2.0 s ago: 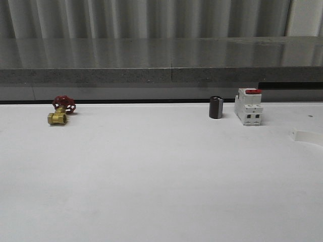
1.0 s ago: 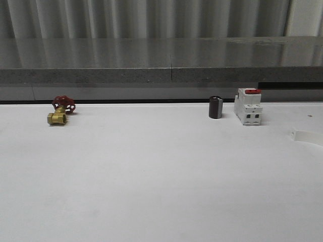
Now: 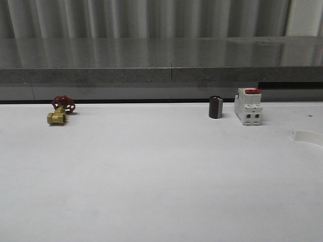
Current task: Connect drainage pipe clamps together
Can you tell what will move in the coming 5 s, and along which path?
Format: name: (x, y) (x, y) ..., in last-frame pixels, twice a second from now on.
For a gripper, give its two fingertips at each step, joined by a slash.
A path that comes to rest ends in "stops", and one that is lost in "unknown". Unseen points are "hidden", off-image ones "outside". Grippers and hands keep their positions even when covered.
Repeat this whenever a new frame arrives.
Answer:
white half-ring pipe clamp: hidden hidden hidden hidden hidden hidden (57, 91) (90, 113) (134, 144) (134, 148) (134, 148)
robot's left gripper: outside outside outside outside outside outside outside (87, 120)/(95, 121) (115, 145)/(123, 145) (104, 145)/(135, 146) (80, 40)/(114, 39)

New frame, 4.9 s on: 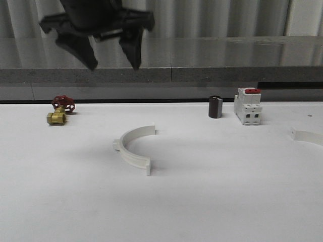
white half-ring pipe clamp: (310, 137) (310, 137) (310, 137) (310, 137) (310, 137) (310, 137) (310, 137) (310, 137) (310, 137) (297, 133) (239, 123)
robot's left gripper: (97, 63)/(130, 63) outside outside stops
robot's right gripper: outside outside outside outside outside outside outside outside outside outside (247, 122)/(259, 124)

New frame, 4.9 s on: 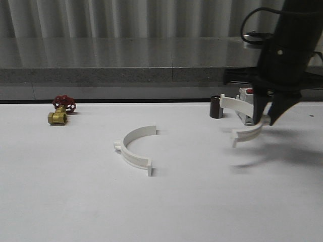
white half-ring pipe clamp: (245, 120) (214, 133) (182, 146) (174, 148) stops
robot's right gripper: (262, 124)/(274, 126) (201, 139)/(213, 140) (192, 148)/(203, 149) (186, 149)/(197, 150) (183, 148)/(197, 150) (180, 120)/(207, 122) (283, 63)/(319, 63) outside stops

